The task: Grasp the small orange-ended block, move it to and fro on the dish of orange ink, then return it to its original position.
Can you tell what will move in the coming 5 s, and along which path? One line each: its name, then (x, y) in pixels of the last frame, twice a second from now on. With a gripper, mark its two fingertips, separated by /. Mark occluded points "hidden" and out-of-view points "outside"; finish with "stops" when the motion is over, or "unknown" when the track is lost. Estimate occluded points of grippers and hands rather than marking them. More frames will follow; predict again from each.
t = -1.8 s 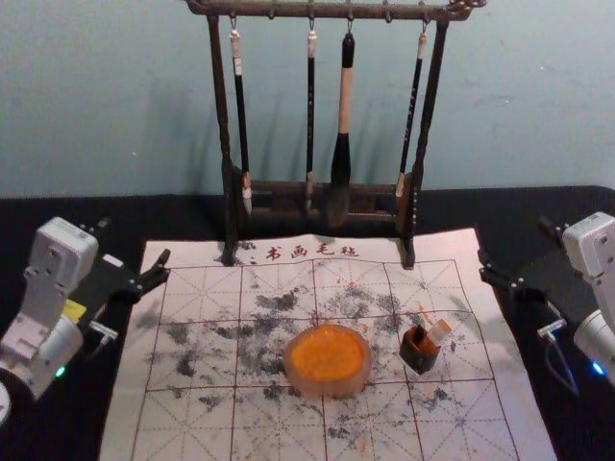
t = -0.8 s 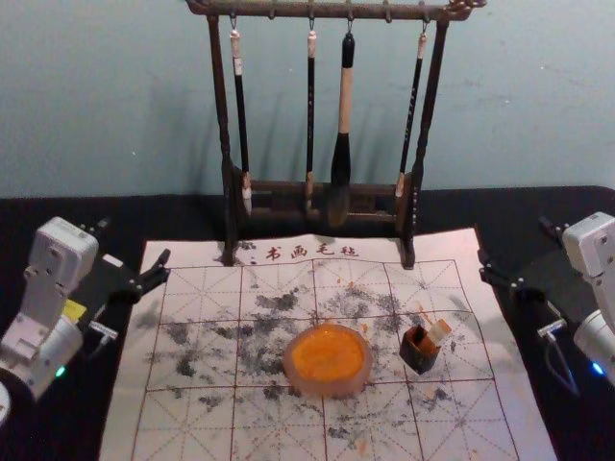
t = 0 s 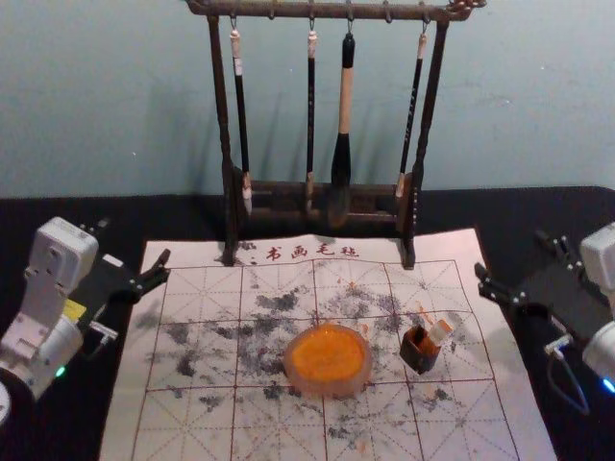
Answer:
small orange-ended block: (430, 341) (430, 341) (430, 341) (430, 341) (430, 341) (430, 341) (430, 341) (430, 343) (432, 336) (434, 328) (418, 315)
robot's right gripper: (480, 267)/(534, 235) (448, 327)/(496, 291) (421, 346)/(464, 313) (416, 346)/(459, 314) (415, 343)/(458, 312) (415, 343)/(458, 313) (422, 337)/(449, 317) (433, 331)/(442, 325) (437, 329)/(441, 326) (439, 312)/(443, 309) (435, 308)/(439, 304)

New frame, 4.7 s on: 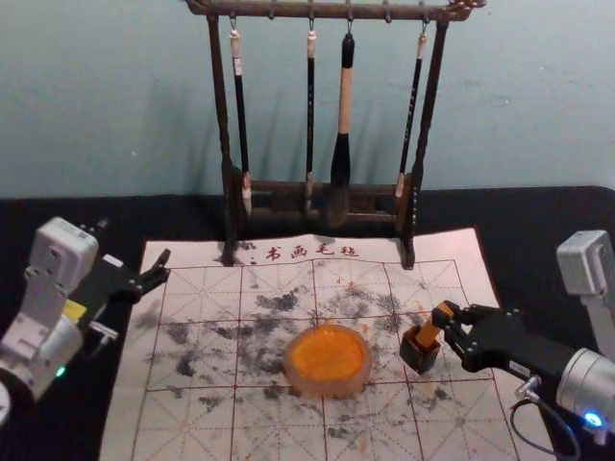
small orange-ended block: (434, 325) (407, 309) (381, 293) (341, 318) (332, 318) (332, 321) (331, 324) (336, 325) (343, 329) (345, 339) (333, 345)
robot's right gripper: (439, 310)/(444, 307) (428, 299)/(432, 294) (379, 280)/(382, 275) (339, 305)/(342, 301) (330, 304)/(333, 300) (329, 308)/(332, 304) (328, 312)/(331, 307) (329, 308)/(332, 304) (342, 313)/(345, 308) (345, 325)/(347, 320) (330, 333)/(333, 329)

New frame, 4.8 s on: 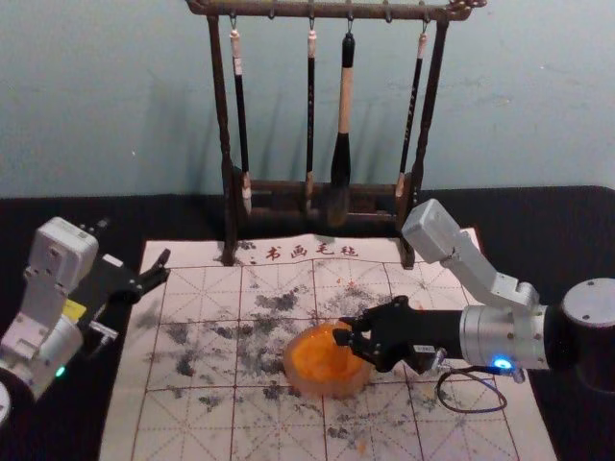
small orange-ended block: (340, 345) (325, 344) (316, 340) (325, 330) (338, 330) (341, 338) (330, 348) (313, 345) (312, 331) (328, 326) (334, 335)
robot's right gripper: (338, 330)/(340, 326) (320, 335)/(323, 330) (312, 326)/(314, 322) (324, 315)/(326, 311) (338, 317)/(340, 313) (342, 325)/(344, 320) (329, 336)/(331, 332) (307, 334)/(310, 329) (310, 314)/(313, 310) (327, 311)/(329, 306) (339, 315)/(342, 311)

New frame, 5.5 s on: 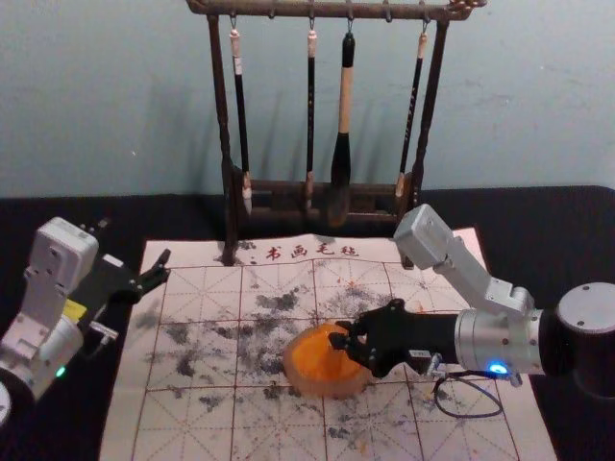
small orange-ended block: (335, 348) (329, 340) (323, 333) (326, 328) (331, 320) (337, 301) (359, 283) (405, 288) (427, 305) (430, 314) (430, 321)
robot's right gripper: (334, 334)/(336, 329) (317, 337)/(320, 333) (314, 319)/(317, 315) (326, 314)/(328, 309) (330, 308)/(332, 303) (336, 282)/(339, 277) (358, 268)/(361, 264) (412, 273)/(415, 269) (431, 292)/(435, 288) (437, 302)/(441, 299) (433, 306)/(437, 302)

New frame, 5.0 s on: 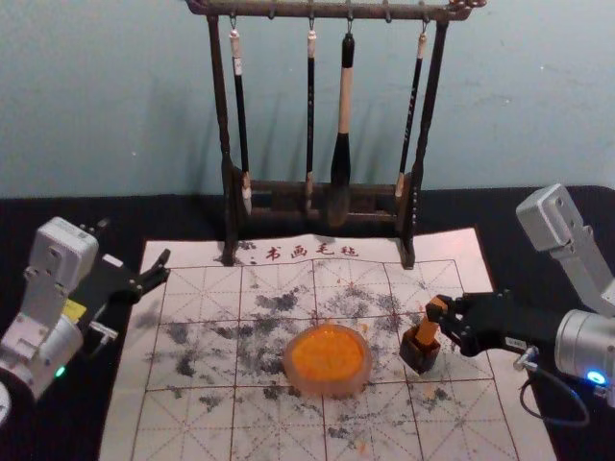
small orange-ended block: (430, 321) (428, 331) (427, 333) (426, 335) (425, 337) (427, 340) stops
robot's right gripper: (433, 306)/(437, 302) (428, 318)/(432, 315) (425, 325)/(429, 321) (425, 326)/(429, 323) (421, 328)/(430, 319) (410, 336)/(437, 310) (405, 340)/(444, 303) (439, 248)/(493, 216) (465, 275)/(522, 250) stops

